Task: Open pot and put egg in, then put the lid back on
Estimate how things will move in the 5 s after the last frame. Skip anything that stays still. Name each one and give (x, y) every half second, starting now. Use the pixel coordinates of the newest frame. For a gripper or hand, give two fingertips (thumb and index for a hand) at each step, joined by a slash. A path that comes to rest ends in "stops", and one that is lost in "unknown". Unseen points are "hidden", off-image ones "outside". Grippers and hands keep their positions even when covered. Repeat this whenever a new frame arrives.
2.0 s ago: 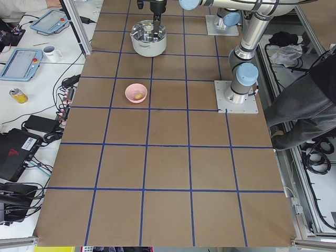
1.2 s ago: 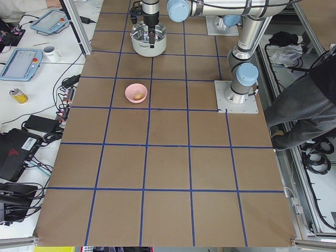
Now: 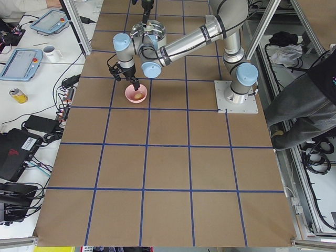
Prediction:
brown egg: (138, 96) (138, 96) (138, 96) (137, 96) (137, 97) (136, 95) (135, 94) (135, 88) (138, 67) (142, 46) (143, 40)
human hand: outside outside outside outside outside outside outside (297, 174)/(301, 178) (306, 195)/(307, 198) (315, 216)/(312, 218) outside
robot's left gripper: (136, 90)/(129, 81) (141, 94)/(132, 86) (142, 96)/(133, 89) (143, 98)/(135, 91) (142, 99)/(135, 92) (141, 99)/(136, 94) (140, 98)/(136, 94) (141, 92)/(137, 88) (142, 70)/(138, 66) (147, 48)/(144, 44) (150, 40)/(149, 35)
robot's right gripper: (146, 28)/(148, 20) (147, 31)/(149, 23) (148, 32)/(150, 25) (147, 30)/(149, 26) (145, 25)/(146, 21) (145, 5)/(145, 1) outside outside outside stops

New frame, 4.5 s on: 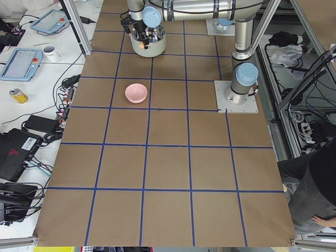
brown egg: (142, 46) (143, 40) (145, 35) (146, 30) (147, 32) (148, 34) (149, 36) stops
robot's left gripper: (147, 48)/(144, 44) (150, 40)/(149, 35) (148, 38)/(148, 33) (147, 35)/(148, 31) (148, 36)/(149, 32) (150, 37)/(151, 33) (151, 40)/(152, 35) (151, 42)/(152, 38) (151, 43)/(152, 39) (152, 42)/(152, 38) (150, 40)/(152, 33)

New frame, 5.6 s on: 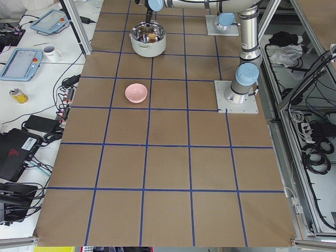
glass pot lid: hidden hidden (149, 13) (149, 17) (149, 25) (150, 31) stops
robot's left gripper: (148, 27)/(150, 19) (139, 34)/(139, 24) (138, 42)/(136, 31) (144, 44)/(142, 34) (151, 36)/(150, 26) (157, 36)/(157, 25) (158, 38)/(158, 27) stops
robot's right gripper: outside outside (148, 6)/(147, 2) (150, 18)/(150, 14) (151, 27)/(151, 22) (151, 31)/(151, 27) (149, 32)/(149, 28) stops

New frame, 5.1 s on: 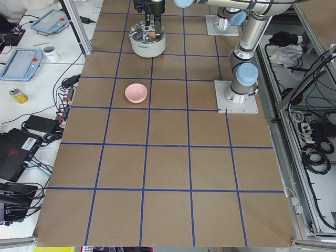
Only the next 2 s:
robot's right gripper: (147, 31)/(147, 26) (148, 29)/(148, 21) (150, 9)/(151, 2) outside outside

